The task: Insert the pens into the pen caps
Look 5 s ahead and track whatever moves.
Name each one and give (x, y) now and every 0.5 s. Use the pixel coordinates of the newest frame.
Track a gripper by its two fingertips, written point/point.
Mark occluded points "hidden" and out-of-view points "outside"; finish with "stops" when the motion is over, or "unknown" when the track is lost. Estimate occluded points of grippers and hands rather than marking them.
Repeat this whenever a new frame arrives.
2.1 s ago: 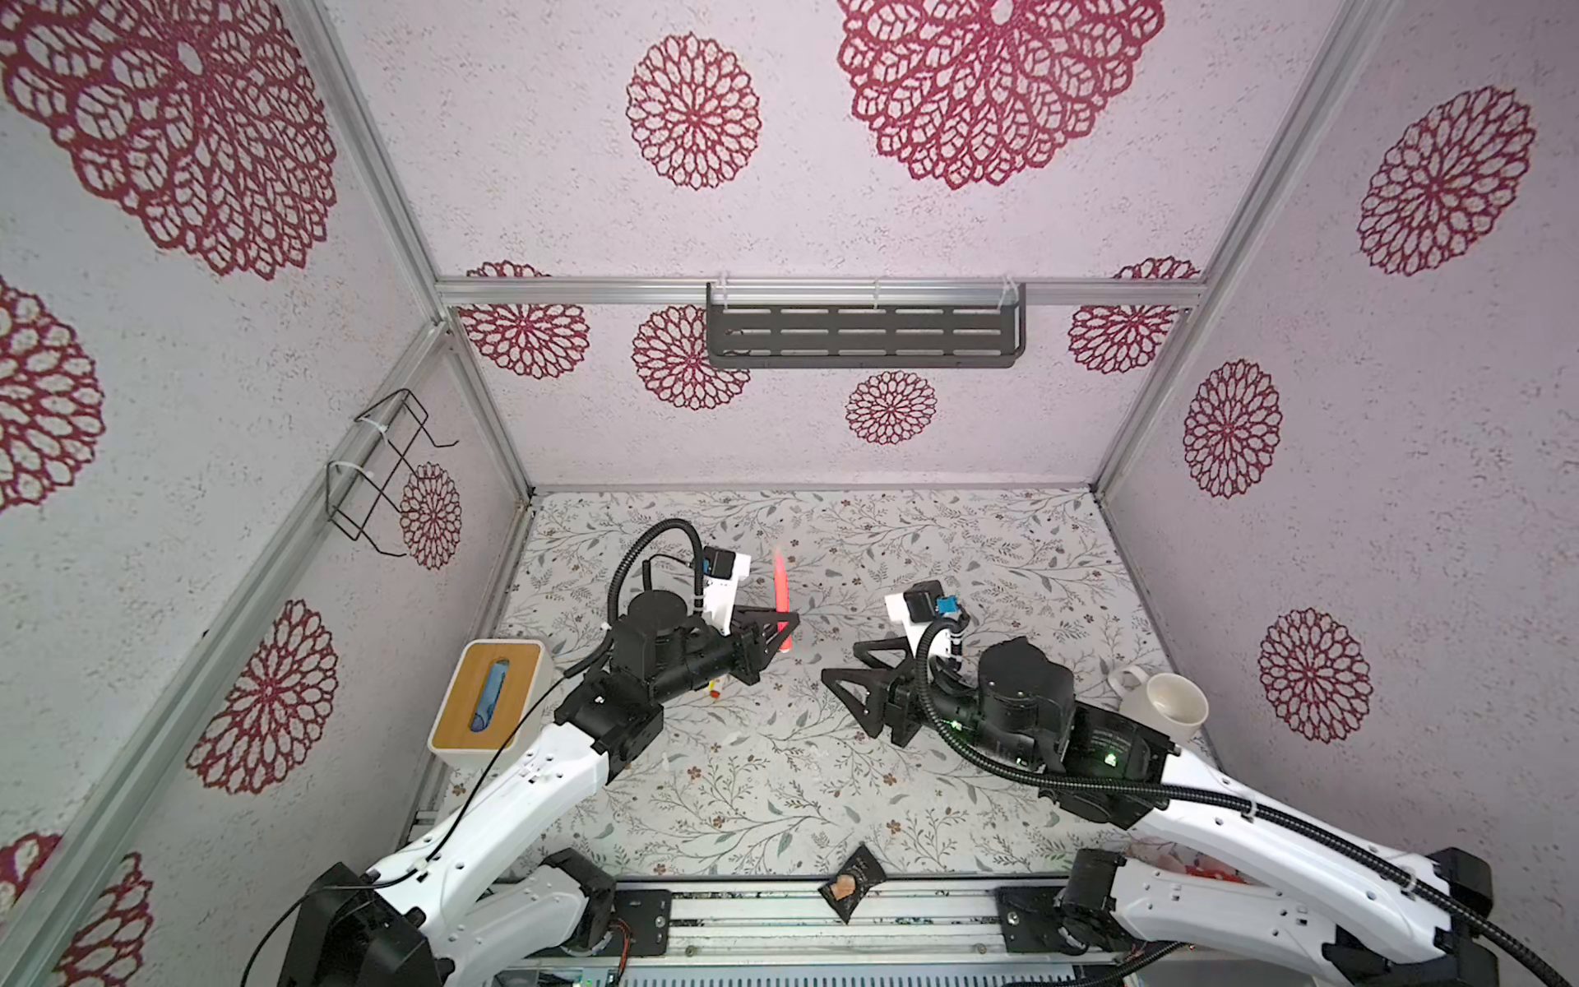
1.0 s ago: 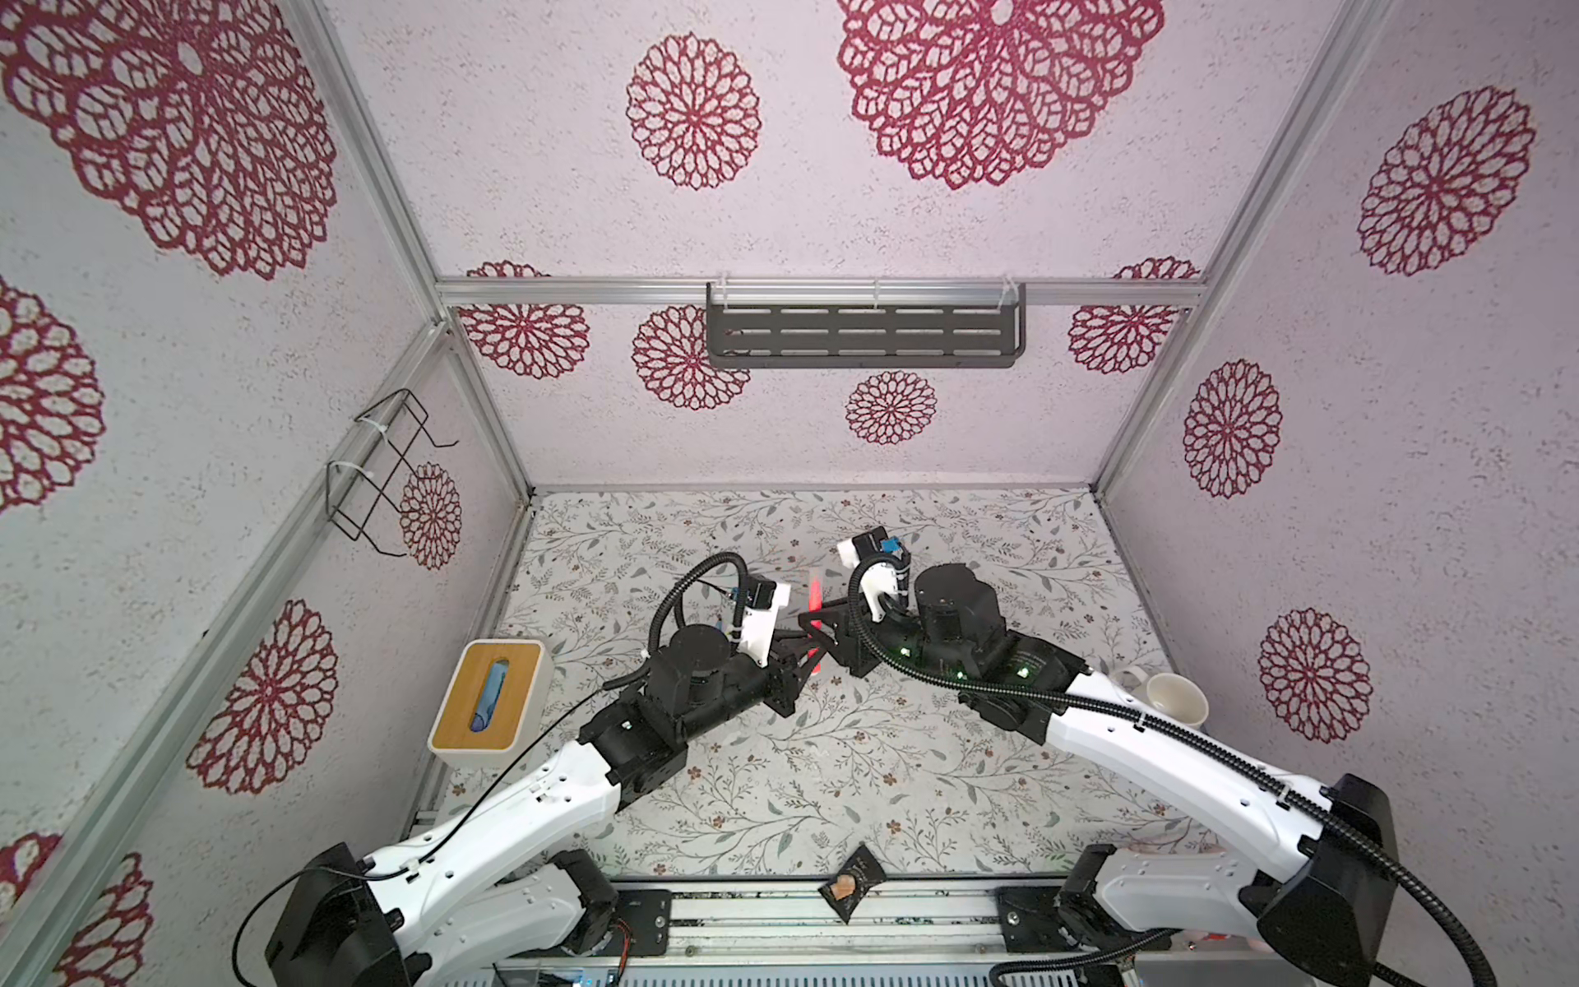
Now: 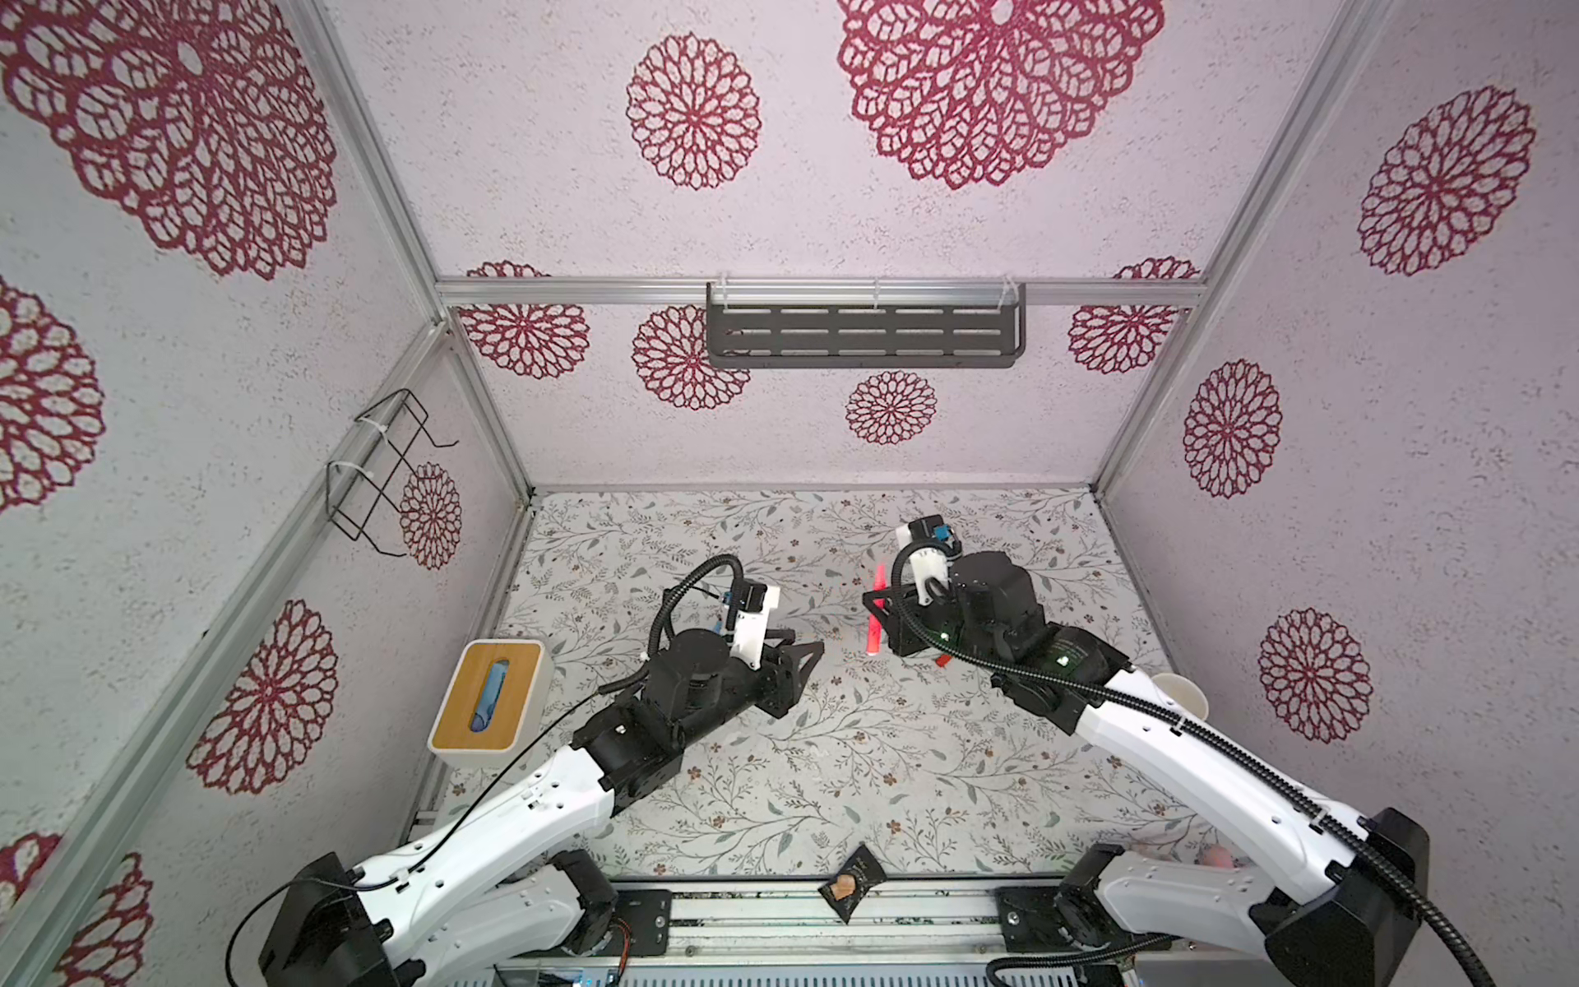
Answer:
pink highlighter: (876, 612) (975, 602) (997, 606) (1017, 609) (1019, 609) (1036, 614) stops
robot's left gripper: (795, 636)/(822, 648) (772, 644)/(800, 654) (750, 658)/(779, 666) (740, 667)/(769, 675) (736, 675)/(764, 682) (735, 677)/(764, 684) (740, 672)/(770, 676) (718, 674)/(748, 674) stops
robot's right gripper: (867, 595)/(874, 593) (969, 587)/(977, 587) (1019, 600)/(1027, 601) (1017, 594)/(1025, 595) (1021, 594)/(1028, 594) (1007, 595)/(1041, 594) (1010, 550)/(1048, 554) (1012, 588)/(1049, 598) (986, 599)/(1020, 607) (984, 621)/(1016, 630) (984, 625)/(1015, 634)

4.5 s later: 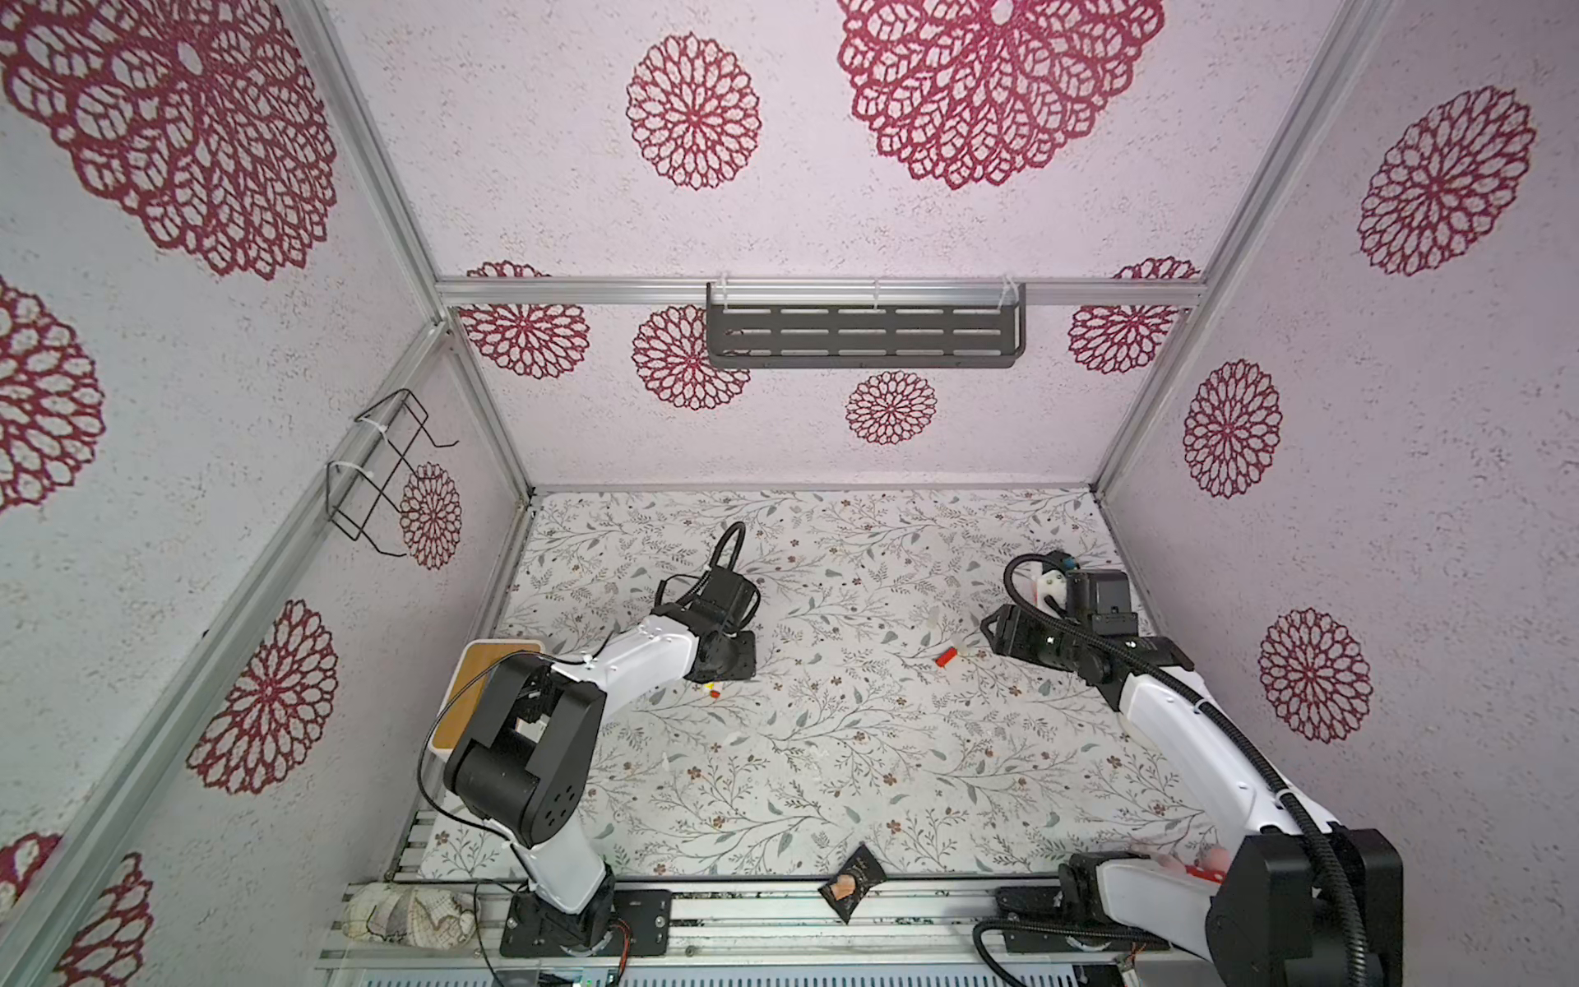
white marker with red tip: (715, 669) (719, 670) (723, 671) (729, 672) (736, 674) (745, 677) (762, 674) (803, 647) (824, 651) (836, 654) (841, 656)
robot's left gripper: (720, 665)/(743, 664) (719, 664)/(741, 663) (719, 666)/(740, 665) (726, 672)/(746, 672) (737, 676)/(756, 677) (747, 680)/(756, 680) (761, 687)/(770, 688) (800, 663)/(808, 666) (820, 665)/(827, 669) (832, 667)/(839, 671) (838, 671)/(845, 675)
robot's right gripper: (983, 622)/(1015, 631) (983, 626)/(1015, 635) (985, 633)/(1016, 642) (984, 637)/(1016, 647) (986, 636)/(1018, 645) (987, 636)/(1018, 646) (980, 635)/(1009, 644) (945, 633)/(969, 638) (868, 644)/(887, 638) (836, 642)/(853, 632) (823, 640)/(837, 631)

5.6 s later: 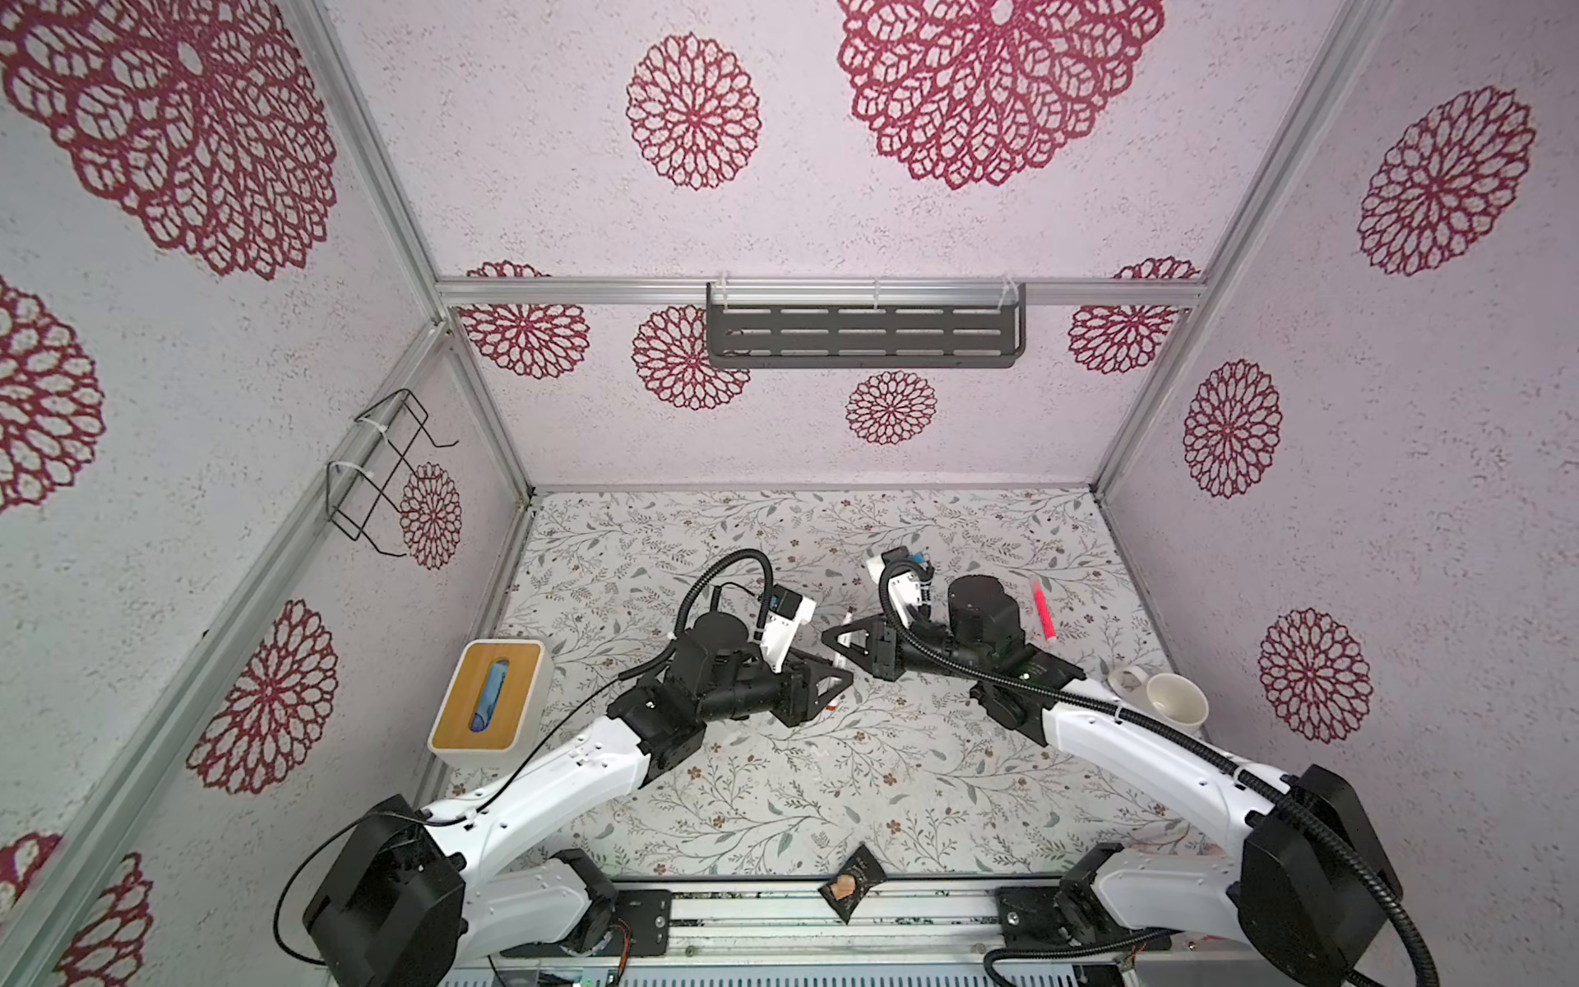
white marker with red tip: (841, 659) (839, 659) (836, 659) (828, 657) (805, 652) (796, 667) (791, 669) stops
red pen cap: hidden hidden hidden hidden hidden (945, 656) (945, 657) (946, 658) (952, 667) (977, 708) (996, 733)
robot's left gripper: (835, 669)/(852, 680) (840, 678)/(855, 687) (845, 683)/(851, 688) (838, 674)/(846, 678) (810, 668)/(818, 671) (799, 688)/(808, 691) stops
robot's right gripper: (824, 635)/(827, 633) (819, 640)/(822, 638) (820, 638)/(823, 635) (823, 632)/(842, 622) (892, 605)/(940, 611) (942, 606)/(982, 613) (919, 627)/(947, 628) (917, 636)/(943, 636) (923, 653)/(950, 652) (934, 663)/(964, 662) (972, 684)/(1014, 696)

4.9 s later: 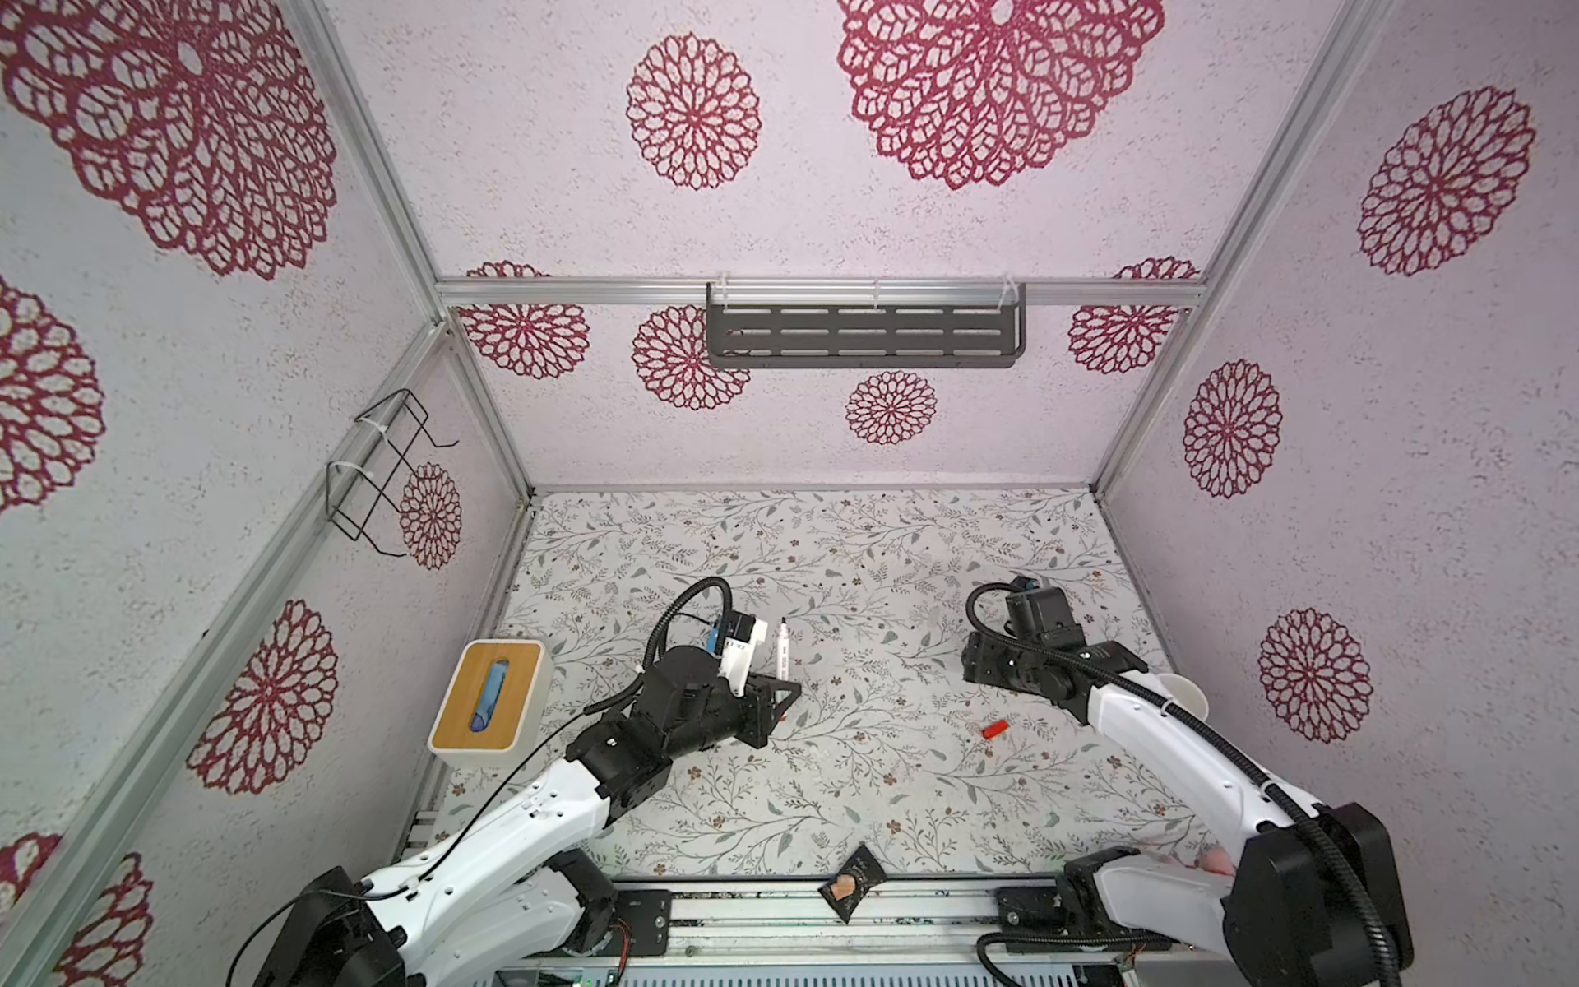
robot's right gripper: (964, 653)/(1008, 663) (975, 710)/(1020, 728) (975, 729)/(1022, 748) (974, 745)/(1021, 766) (954, 729)/(999, 747) (929, 713)/(973, 729) (921, 697)/(964, 710) (953, 682)/(998, 681) (959, 706)/(1001, 703) (965, 725)/(1002, 724) (968, 721)/(985, 721)

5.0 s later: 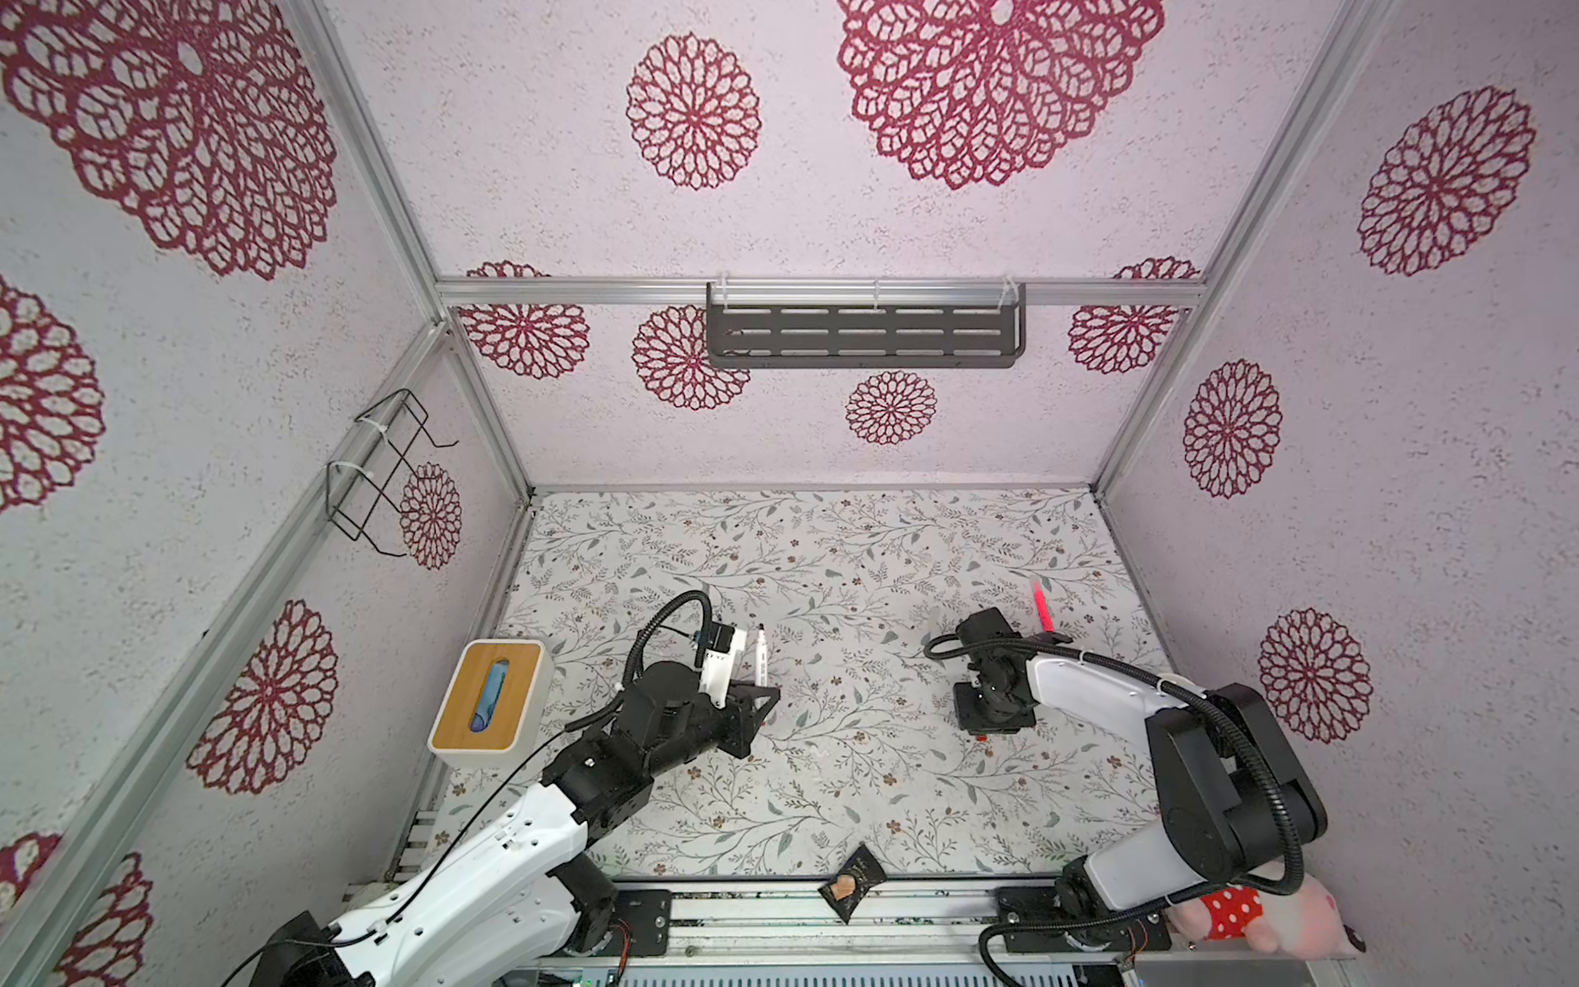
white marker with red tip: (760, 674) (770, 677) (809, 696) (846, 694) (859, 690) (861, 688) (859, 686) stops
red pen cap: (979, 728) hidden (930, 617) (893, 615) (878, 610) (868, 616) (866, 623) (867, 628) (867, 634) stops
robot's left gripper: (769, 691)/(778, 694) (773, 697)/(782, 700) (814, 717)/(822, 722) (859, 716)/(867, 722) (866, 713)/(874, 719) (868, 711)/(875, 717) (865, 707)/(872, 713) (864, 706)/(872, 712) (863, 708)/(870, 715) (860, 708)/(867, 714) (854, 696)/(861, 703)
robot's right gripper: (968, 721)/(984, 721) (958, 702)/(966, 703) (928, 605)/(934, 605) (887, 602)/(891, 601) (877, 599)/(881, 598) (865, 607)/(869, 605) (864, 613)/(868, 611) (868, 614)/(872, 612) (866, 624)/(870, 621) (858, 635)/(862, 633) (853, 630)/(856, 627)

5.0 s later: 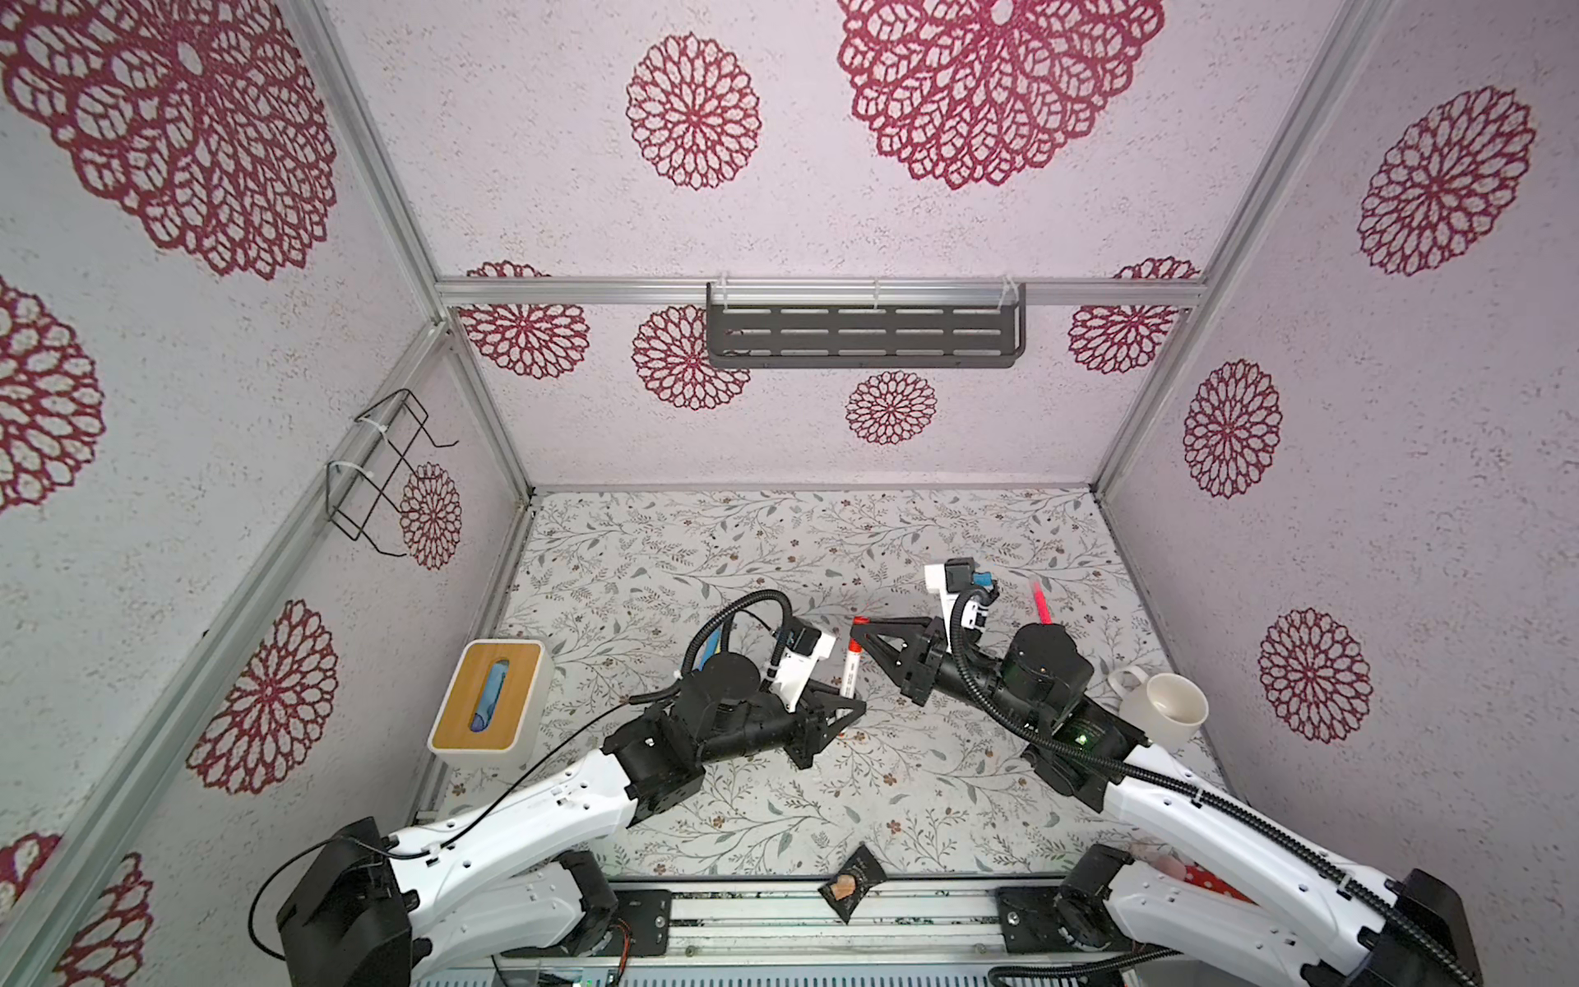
white marker with red tip: (849, 683) (842, 677) (839, 674) (839, 674) (839, 674) (841, 679) (839, 688) (834, 696) (831, 689) (810, 642) (817, 649)
red pen cap: (856, 634) (851, 626) (846, 624) (846, 624) (848, 622) (851, 630) (849, 639) (843, 649) (837, 641) (808, 593) (814, 602)
robot's left gripper: (854, 696)/(861, 703) (848, 681)/(856, 687) (849, 688)/(856, 694) (848, 688)/(856, 695) (849, 687)/(857, 694) (847, 690)/(855, 696) (844, 698)/(853, 704) (837, 706)/(845, 712) (837, 709)/(844, 715) (824, 656)/(831, 661) (828, 664)/(836, 669)
robot's right gripper: (853, 630)/(857, 627) (839, 660)/(852, 644) (863, 594)/(888, 577) (820, 595)/(846, 582) (819, 599)/(834, 590) (821, 602)/(827, 599) (827, 617)/(833, 614) (821, 626)/(827, 624) (819, 627)/(825, 625) (829, 643)/(855, 626) (831, 636)/(854, 618)

